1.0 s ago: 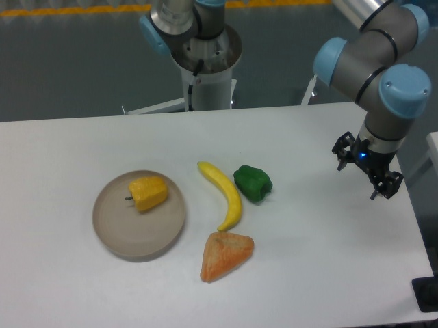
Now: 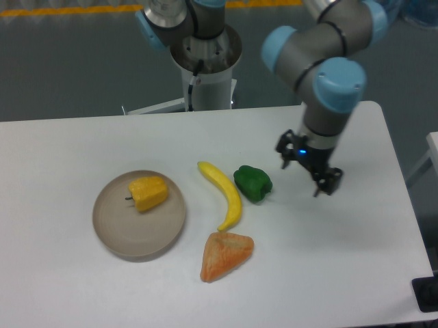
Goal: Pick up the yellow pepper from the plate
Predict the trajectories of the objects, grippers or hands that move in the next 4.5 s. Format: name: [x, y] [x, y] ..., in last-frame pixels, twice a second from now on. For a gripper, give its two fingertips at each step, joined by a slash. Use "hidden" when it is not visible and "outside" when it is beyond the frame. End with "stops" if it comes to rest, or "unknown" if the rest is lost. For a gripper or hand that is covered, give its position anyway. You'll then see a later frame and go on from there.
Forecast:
yellow bell pepper: [149, 193] [149, 193] [149, 193] [149, 193] [149, 193] [148, 193] [149, 192] [169, 194] [250, 180] [320, 168]
gripper: [325, 194]/[295, 169] [251, 195]/[225, 168] [199, 195]/[175, 168] [179, 202]/[155, 177] [158, 200]/[135, 175] [151, 204]/[129, 179] [142, 197]/[135, 189] [160, 200]/[152, 192] [239, 194]/[227, 188] [323, 168]/[312, 162]

